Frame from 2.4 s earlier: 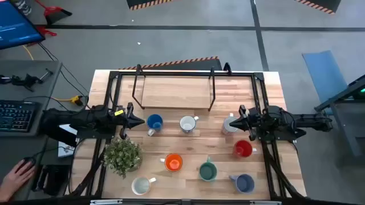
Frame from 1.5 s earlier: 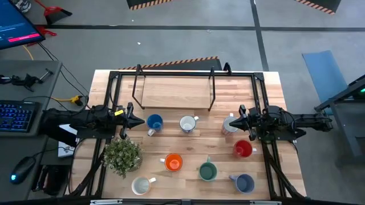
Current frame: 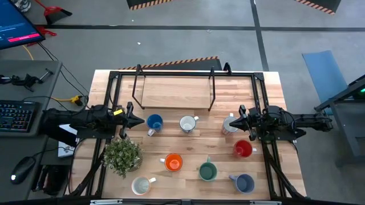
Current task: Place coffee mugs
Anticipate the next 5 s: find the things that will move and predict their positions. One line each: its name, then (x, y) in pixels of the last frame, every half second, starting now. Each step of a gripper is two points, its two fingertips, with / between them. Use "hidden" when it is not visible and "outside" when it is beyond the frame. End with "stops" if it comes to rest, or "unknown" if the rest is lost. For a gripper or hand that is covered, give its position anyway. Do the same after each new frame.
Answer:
robot's left gripper: (144, 122)/(144, 122) (141, 118)/(141, 118) (139, 107)/(139, 107) (138, 102)/(138, 102) (137, 100)/(137, 100) (138, 101)/(138, 101) (142, 104)/(142, 104) (151, 102)/(151, 103) (158, 109)/(159, 114) (158, 113)/(159, 119) (158, 112)/(158, 118)
robot's right gripper: (229, 124)/(229, 124) (229, 124)/(229, 124) (230, 115)/(230, 115) (233, 104)/(233, 104) (237, 101)/(237, 101) (237, 96)/(237, 96) (231, 94)/(231, 94) (243, 94)/(243, 94) (244, 98)/(244, 98) stops

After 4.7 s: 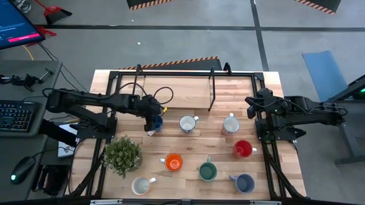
blue mug with white handle: (155, 124) (155, 124) (154, 124) (157, 126) (161, 116) (157, 96) (153, 90) (152, 88) (151, 85) stops
robot's left gripper: (158, 112)/(158, 118) (157, 115)/(157, 121) (157, 117)/(157, 122) (157, 119)/(157, 120) (162, 109)/(162, 109) (155, 86)/(155, 86) (152, 84)/(152, 84) (149, 81)/(150, 82) (149, 79)/(150, 81) (149, 72)/(150, 74) (150, 76)/(151, 78)

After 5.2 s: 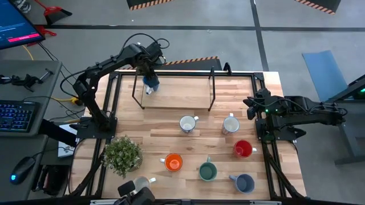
robot's left gripper: (150, 76)/(151, 78) (149, 78)/(150, 80) (147, 75)/(148, 77) (146, 74)/(147, 76) (147, 72)/(148, 74) (155, 109)/(155, 111) (146, 129)/(146, 131) (150, 120)/(151, 122) stops
robot's right gripper: (243, 101)/(243, 101) (242, 101)/(242, 101) (242, 102)/(242, 102) (242, 102)/(242, 102) (242, 102)/(242, 102) (231, 103)/(231, 103) (229, 98)/(229, 98) (234, 103)/(234, 103) (235, 114)/(236, 113) (229, 122)/(231, 117) (230, 122)/(232, 118)

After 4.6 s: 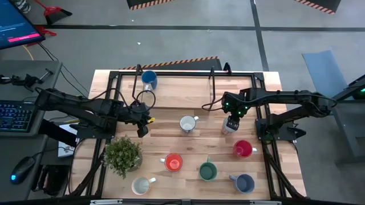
white mug with red pattern: (230, 125) (228, 125) (228, 125) (228, 125) (228, 125) (228, 125) (220, 117) (209, 105) (198, 93) (188, 81) (194, 89)
robot's right gripper: (229, 122)/(231, 117) (230, 122)/(232, 118) (227, 120)/(228, 115) (225, 122)/(225, 116) (225, 121)/(225, 119) (227, 120)/(228, 120) (221, 110)/(221, 110) (187, 79)/(187, 79) (177, 63)/(177, 63) (189, 78)/(189, 78) (198, 87)/(198, 87)

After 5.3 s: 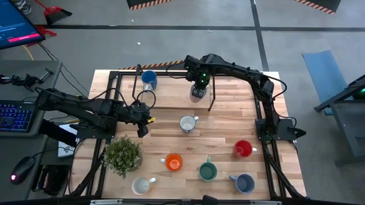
white mug with red pattern: (197, 93) (197, 93) (196, 93) (196, 94) (196, 95) (196, 95) (197, 92) (198, 90) (198, 88) (200, 86) (202, 83)
robot's right gripper: (198, 89)/(198, 89) (198, 88)/(198, 88) (197, 88)/(197, 88) (197, 90)/(197, 90) (196, 91)/(197, 89) (195, 86)/(196, 83) (192, 92)/(193, 89) (194, 92)/(195, 89) (196, 87)/(198, 84) (198, 84)/(200, 81) (201, 81)/(203, 78)

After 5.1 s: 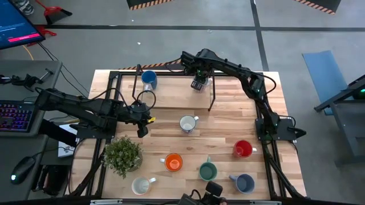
robot's left gripper: (153, 119)/(153, 122) (153, 119)/(153, 122) (153, 119)/(153, 122) (153, 119)/(153, 122) (153, 119)/(153, 122) (157, 118)/(158, 121) (174, 113)/(175, 115) (184, 110)/(185, 114) (187, 113)/(187, 116) stops
robot's right gripper: (202, 80)/(204, 77) (204, 78)/(206, 75) (206, 79)/(208, 76) (204, 79)/(206, 76) (200, 85)/(202, 83) (228, 89)/(229, 85) (232, 111)/(233, 107) (231, 120)/(231, 117) stops

